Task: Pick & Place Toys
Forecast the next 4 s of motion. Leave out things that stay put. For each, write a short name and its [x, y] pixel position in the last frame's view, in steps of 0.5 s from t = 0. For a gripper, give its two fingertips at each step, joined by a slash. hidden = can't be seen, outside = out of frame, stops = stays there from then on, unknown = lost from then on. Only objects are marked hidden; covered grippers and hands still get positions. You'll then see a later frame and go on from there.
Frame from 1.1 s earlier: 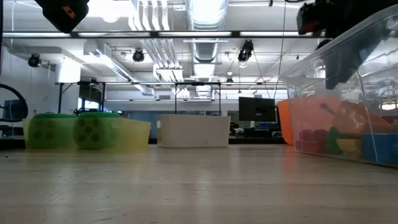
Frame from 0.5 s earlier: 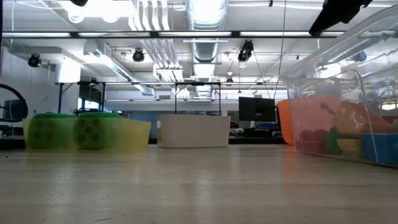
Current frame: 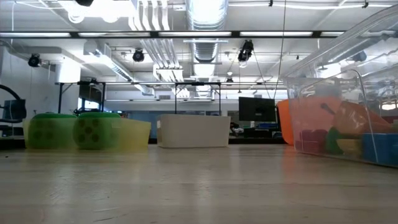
robot's left gripper: outside [106, 1]/outside [94, 20]/[86, 10] [90, 43]/[82, 35] [86, 72]/[78, 66] stops
robot's right gripper: outside outside outside [364, 8]/[338, 28] [363, 28]/[337, 44] stops

